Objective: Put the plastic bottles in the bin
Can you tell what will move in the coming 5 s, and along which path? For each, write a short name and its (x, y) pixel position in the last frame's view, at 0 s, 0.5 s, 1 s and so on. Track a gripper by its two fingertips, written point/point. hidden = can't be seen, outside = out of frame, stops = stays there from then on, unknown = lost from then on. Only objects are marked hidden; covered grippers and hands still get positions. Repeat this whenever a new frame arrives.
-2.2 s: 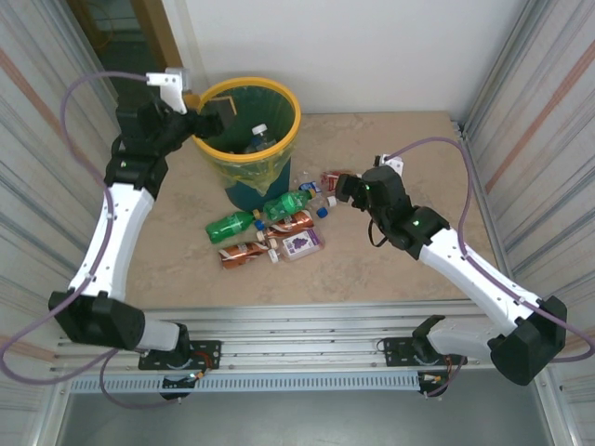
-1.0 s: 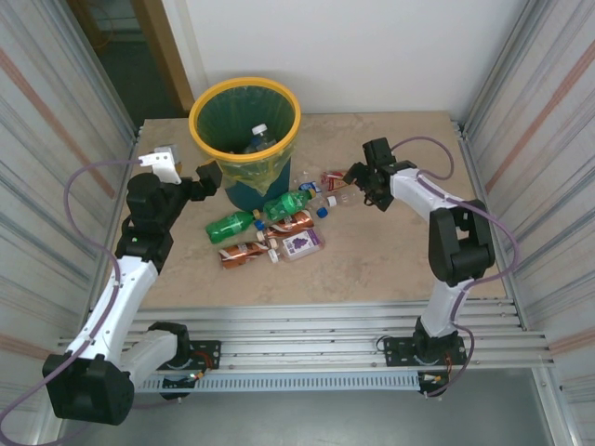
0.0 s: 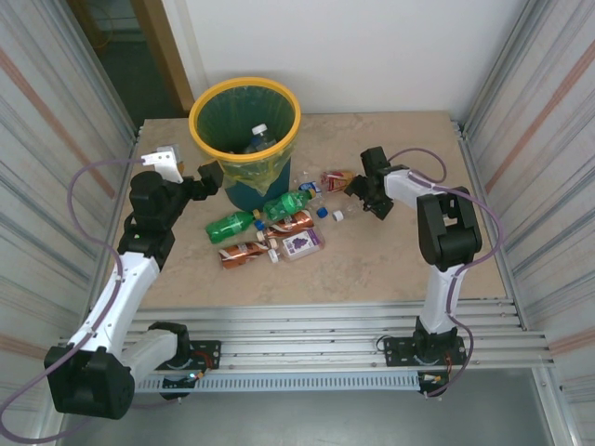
clear bottle with white cap: (354, 208) (366, 213) (367, 212) (367, 212) (361, 200) (335, 172) (315, 167) (299, 166) (291, 161) (286, 154) (281, 147)
bin with yellow rim: (247, 142) (247, 142) (247, 142) (247, 142) (247, 142) (250, 141) (256, 139) (260, 137) stops
robot's left gripper: (184, 164)/(215, 161) (185, 164)/(217, 162) (186, 165)/(217, 162) (187, 166)/(218, 162) (188, 165)/(218, 161) (211, 154)/(241, 153) (254, 147)/(278, 153) (262, 147)/(284, 155) (277, 143)/(294, 151) (282, 144)/(292, 149) (277, 130)/(288, 135)
robot's right gripper: (353, 195)/(375, 211) (350, 212)/(375, 225) (353, 215)/(375, 224) (359, 216)/(375, 223) (351, 205)/(369, 210) (322, 184)/(342, 183) (292, 183)/(310, 175) (287, 186)/(304, 177) (277, 189)/(293, 177) (275, 187)/(291, 174) (275, 185)/(306, 164)

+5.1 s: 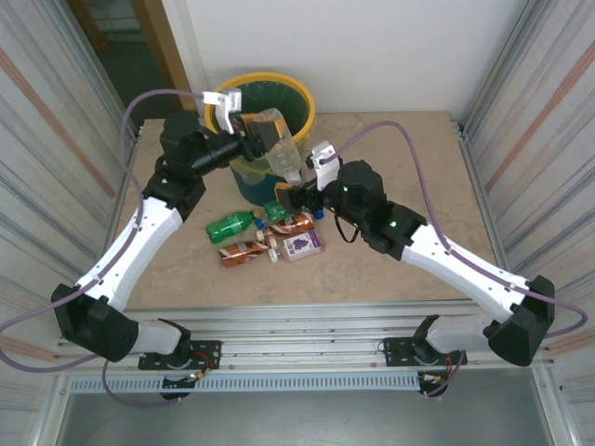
clear bottle with white cap: (280, 146) (263, 115) (251, 100) (250, 117) (247, 133) stops
robot's left gripper: (270, 118)/(282, 123) (230, 64)/(245, 65) (239, 75)/(254, 75) (242, 89)/(258, 92) (238, 85)/(261, 90) (226, 83)/(252, 90) (202, 115)/(236, 122) (188, 162)/(221, 162) (173, 168)/(206, 163) stops
robot's right gripper: (281, 183)/(312, 162) (306, 176)/(341, 162) (315, 170)/(351, 161) (325, 169)/(362, 164) (327, 170)/(363, 166) (328, 170)/(365, 166) (338, 168)/(374, 170) (357, 174)/(388, 188) (349, 168)/(375, 186) (343, 169)/(368, 186) (337, 166)/(361, 184)

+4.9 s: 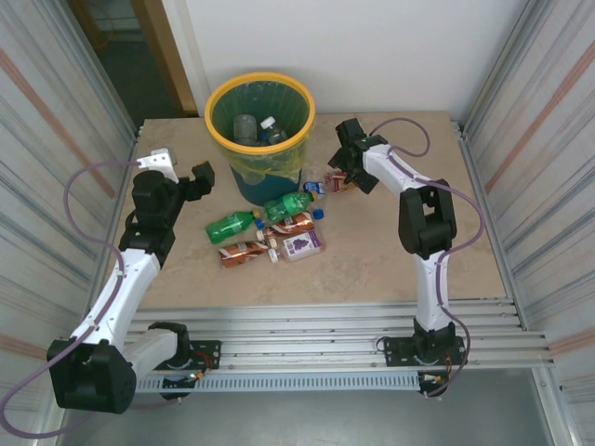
red-label tea bottle: (344, 180) (345, 180) (347, 181) (349, 182) (350, 174) (345, 153) (325, 153) (321, 152) (315, 151) (311, 145) (305, 134)
robot's left gripper: (171, 170)/(204, 163) (171, 170)/(204, 163) (175, 171)/(207, 164) (175, 171)/(207, 164) (176, 171)/(207, 164) (183, 160)/(212, 154) (220, 136)/(247, 142) (260, 122)/(281, 133) (298, 117)/(313, 132) (310, 134)/(323, 143) (312, 135)/(319, 140)
robot's right gripper: (340, 167)/(363, 184) (335, 171)/(358, 188) (334, 178)/(358, 192) (338, 190)/(356, 200) (343, 192)/(360, 200) (334, 165)/(354, 172) (318, 170)/(340, 170) (313, 170)/(335, 165) (308, 170)/(330, 162) (305, 164)/(327, 155) (301, 159)/(323, 150)

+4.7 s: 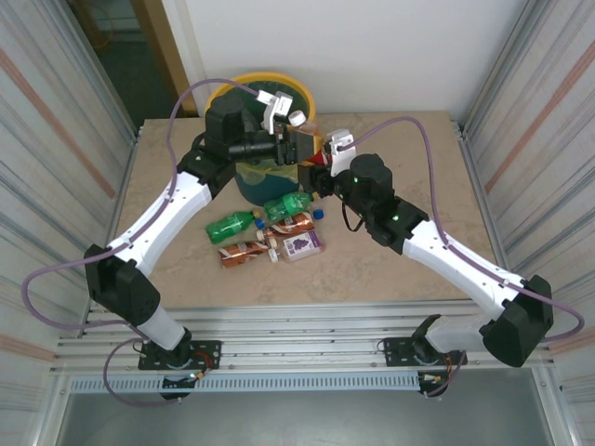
red-label tea bottle: (310, 140) (299, 128) (284, 111) (271, 99) (273, 113) (274, 122) (273, 126) (271, 138) stops
robot's left gripper: (313, 137)/(322, 143) (310, 134)/(318, 139) (268, 72)/(280, 78) (268, 92)/(280, 96) (269, 105)/(282, 109) (271, 109)/(283, 114) (267, 103)/(286, 111) (255, 87)/(282, 98) (225, 103)/(258, 117) (237, 158)/(266, 179) (268, 196)/(288, 222)
robot's right gripper: (302, 161)/(324, 151) (296, 162)/(330, 149) (308, 167)/(343, 162) (344, 174)/(376, 184) (346, 186)/(375, 200) (341, 192)/(370, 206) (339, 193)/(367, 208) (320, 203)/(349, 217) (321, 203)/(350, 217) (330, 200)/(359, 216) (349, 198)/(376, 216)

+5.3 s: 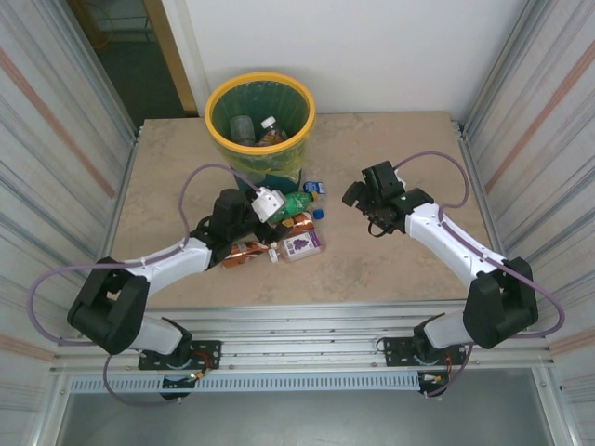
green bottle with yellow cap: (289, 205) (289, 205) (289, 205) (292, 204) (301, 203) (301, 176) (297, 142) (272, 97) (263, 92) (266, 107) (269, 122)
robot's left gripper: (271, 195)/(290, 220) (273, 193)/(290, 216) (277, 196)/(292, 217) (282, 200)/(292, 216) (289, 199)/(299, 216) (290, 183)/(301, 202) (279, 142)/(296, 161) (249, 98)/(270, 111) (244, 98)/(263, 109) (250, 114)/(268, 125) (247, 110)/(274, 125)
robot's right gripper: (353, 198)/(380, 216) (354, 202)/(381, 220) (354, 202)/(381, 220) (355, 203)/(382, 221) (361, 201)/(388, 220) (373, 201)/(401, 221) (375, 203)/(403, 222) (375, 204)/(403, 224) (374, 205)/(402, 225) (372, 207)/(400, 226) (355, 220)/(385, 235)

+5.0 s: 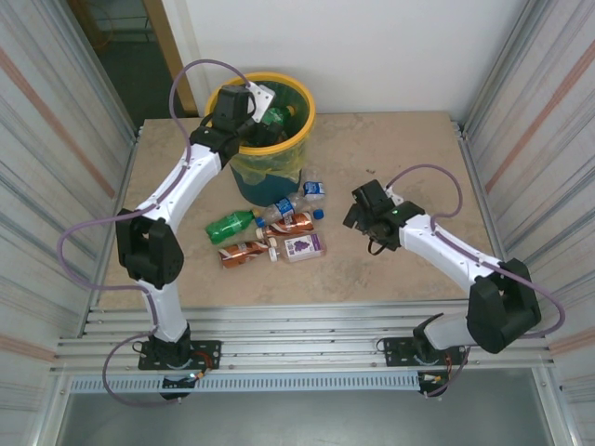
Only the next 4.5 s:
grape-label bottle: (300, 248) (300, 248) (300, 248) (300, 248) (300, 248) (300, 250) (313, 256) (331, 263) stops
robot's left gripper: (247, 110)/(274, 125) (221, 96)/(258, 113) (200, 131)/(239, 141) (180, 153)/(220, 156) (176, 159)/(215, 160) (178, 159)/(217, 159) stops
robot's right gripper: (355, 220)/(385, 234) (319, 226)/(351, 234) (286, 234)/(319, 234) (280, 239)/(313, 235) (279, 241)/(311, 236) (281, 247)/(312, 241) (294, 252)/(326, 247) (312, 262)/(345, 257) (314, 259)/(346, 269) (311, 255)/(341, 269)

